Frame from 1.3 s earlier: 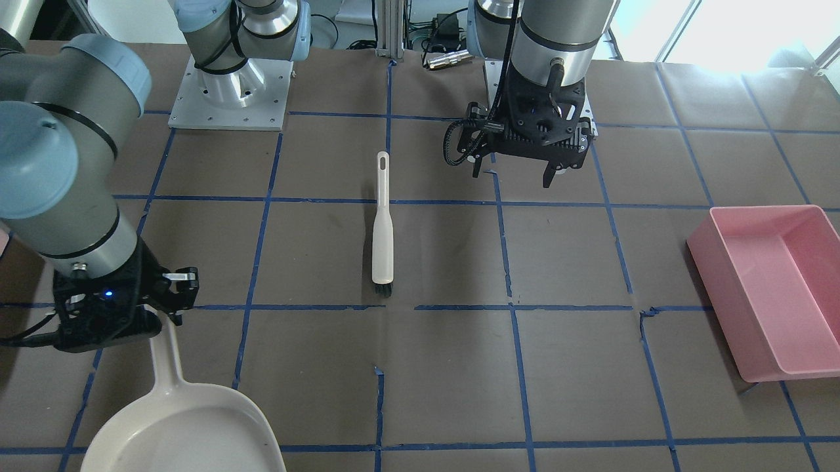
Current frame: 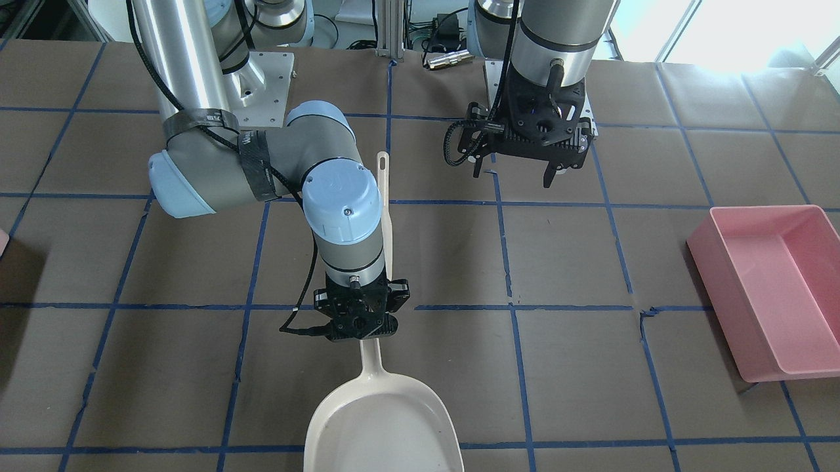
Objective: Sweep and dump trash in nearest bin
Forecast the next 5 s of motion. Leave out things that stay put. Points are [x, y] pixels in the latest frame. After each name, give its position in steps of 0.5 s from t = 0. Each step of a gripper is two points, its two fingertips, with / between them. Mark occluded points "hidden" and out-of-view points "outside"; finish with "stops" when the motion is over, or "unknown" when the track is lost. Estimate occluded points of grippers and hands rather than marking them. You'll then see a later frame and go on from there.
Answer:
white dustpan: [382, 422] [387, 416] [393, 410] [399, 404] stops
robot's right gripper: [376, 320]/[357, 322] [385, 315]/[366, 318] [388, 311]/[370, 313] [394, 308]/[376, 309] [399, 308]/[372, 310] [385, 318]/[331, 320] [314, 295]/[253, 297] [264, 201]/[196, 201] [235, 172]/[163, 173] stops

